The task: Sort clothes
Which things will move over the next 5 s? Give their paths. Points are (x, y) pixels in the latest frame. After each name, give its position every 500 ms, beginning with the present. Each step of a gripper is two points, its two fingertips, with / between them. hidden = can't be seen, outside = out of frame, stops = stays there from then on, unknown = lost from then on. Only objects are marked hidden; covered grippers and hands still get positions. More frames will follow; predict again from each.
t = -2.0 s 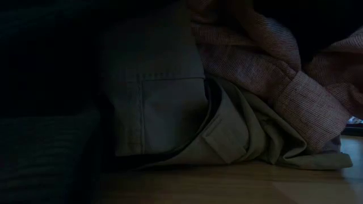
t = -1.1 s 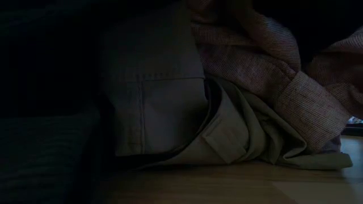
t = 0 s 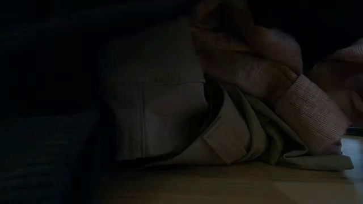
pink woven shirt: (284, 73) (283, 69) (282, 65) (280, 61) (273, 58) (269, 57) stops
black garment: (273, 22) (277, 16) (281, 10) hidden hidden hidden hidden hidden hidden hidden hidden

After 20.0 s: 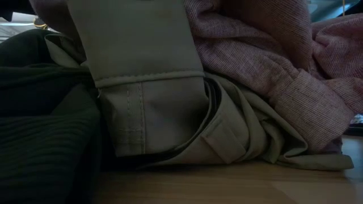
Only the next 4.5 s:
pink woven shirt: (269, 57) (277, 57) (282, 57) (273, 58) (260, 61) (258, 62) (258, 63) stops
black robot gripper: outside outside outside outside outside outside outside outside (296, 59)/(304, 66) (290, 78)/(304, 85)

